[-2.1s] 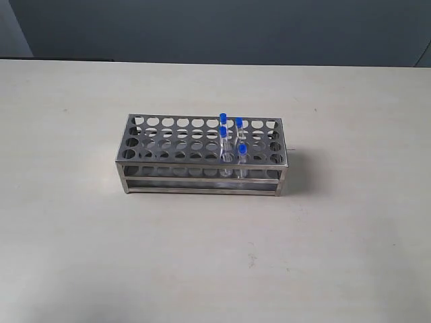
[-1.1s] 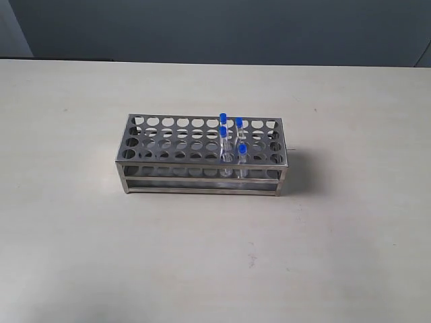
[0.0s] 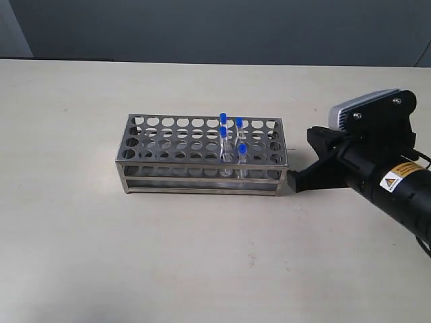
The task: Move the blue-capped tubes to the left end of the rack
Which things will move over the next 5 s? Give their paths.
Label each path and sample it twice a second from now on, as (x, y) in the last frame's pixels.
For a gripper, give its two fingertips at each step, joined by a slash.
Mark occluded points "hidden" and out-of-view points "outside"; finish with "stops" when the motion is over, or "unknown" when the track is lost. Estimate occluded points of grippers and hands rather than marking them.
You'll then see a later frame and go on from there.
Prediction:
blue-capped test tube: (242, 165) (242, 165) (242, 165) (242, 165) (242, 163) (242, 156) (253, 130) (260, 96) (212, 97) (164, 98) (136, 104)
robot's right gripper: (312, 133)/(312, 133) (277, 139)/(296, 127) (243, 159)/(267, 141) (222, 151)/(244, 133) (232, 153)/(240, 147) (233, 147)/(240, 142) (246, 113)/(254, 107) (255, 70)/(265, 62) (162, 30)/(170, 22) (113, 61)/(120, 54) (119, 81)/(126, 75)

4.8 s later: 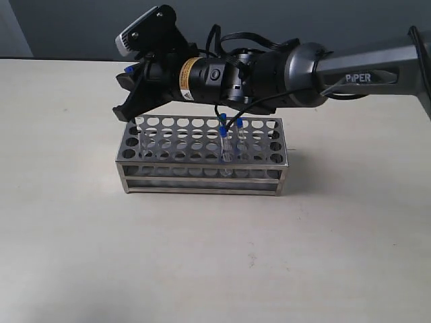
blue-capped test tube: (135, 98) (136, 112) (140, 129) stops
blue-capped test tube: (240, 139) (240, 139) (240, 139) (240, 139) (240, 139) (240, 139) (240, 139) (240, 139) (241, 136) (243, 128) (244, 75)
robot's right gripper: (121, 78)/(128, 73) (122, 96)/(129, 90) (123, 101)/(140, 88) outside (242, 102)/(261, 91) (233, 122)/(250, 111) (234, 129)/(250, 120) (235, 125)/(249, 118) (230, 130)/(244, 123) (239, 122)/(246, 119) (245, 55)/(254, 51)

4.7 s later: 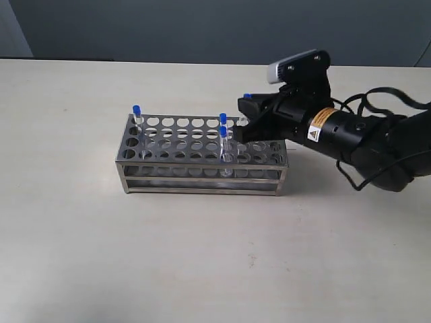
blue-capped test tube: (244, 117) (220, 66) (128, 93) (131, 115) (138, 136) (139, 141) stops
blue-capped test tube: (225, 151) (225, 151) (225, 151) (225, 151) (225, 151) (225, 151) hidden (225, 151) (225, 151) (225, 151) (215, 141)
robot's right gripper: (241, 102)/(249, 99) (222, 29)/(231, 23) (113, 74)/(121, 68) (122, 97)/(129, 91) (124, 117)/(136, 108) (136, 69)/(161, 52) (200, 134)/(224, 115) (217, 132)/(241, 121) (209, 131)/(232, 120) (214, 140)/(230, 132) (220, 136)/(228, 132)

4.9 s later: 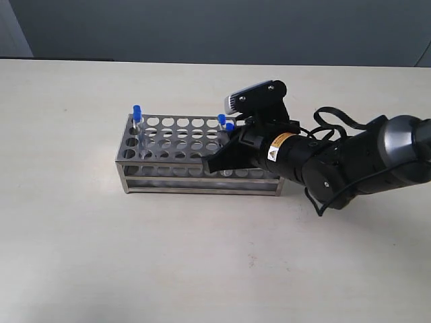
blue-capped test tube: (227, 148) (168, 112) (131, 105) (126, 131) (122, 121) (127, 127) (131, 131) (135, 149) stops
robot's right gripper: (219, 138)/(227, 134) (198, 68)/(207, 64) (108, 94)/(117, 88) (110, 116)/(119, 110) (104, 106)/(112, 99) (111, 111)/(119, 105) (118, 115)/(126, 109) (121, 121)/(137, 109) (166, 3)/outside (224, 84)/(242, 76) (214, 106)/(248, 91)

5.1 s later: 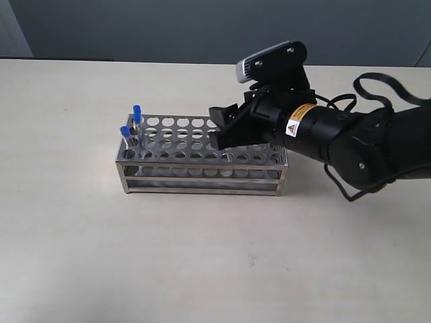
blue-capped test tube: (225, 138) (225, 138) (195, 125) (166, 112) (140, 105) (128, 125) (119, 131) (119, 142) (126, 141) (125, 138) (127, 144)
robot's right gripper: (213, 114)/(246, 98) (200, 121)/(230, 107) (214, 123)/(220, 120) (185, 64)/(193, 59) (119, 83)/(128, 77) (106, 105)/(114, 99) (100, 117)/(108, 111) (107, 124)/(114, 118) (109, 122)/(116, 116) (108, 119)/(116, 113) (111, 130)/(119, 124)

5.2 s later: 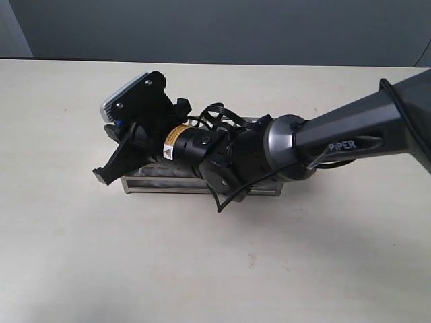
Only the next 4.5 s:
blue-capped test tube: (127, 148) (128, 159) stops
robot's right gripper: (111, 130)/(118, 124) (104, 120)/(124, 105) outside (281, 75)/(281, 74) (349, 78)/(349, 78) outside outside outside stops

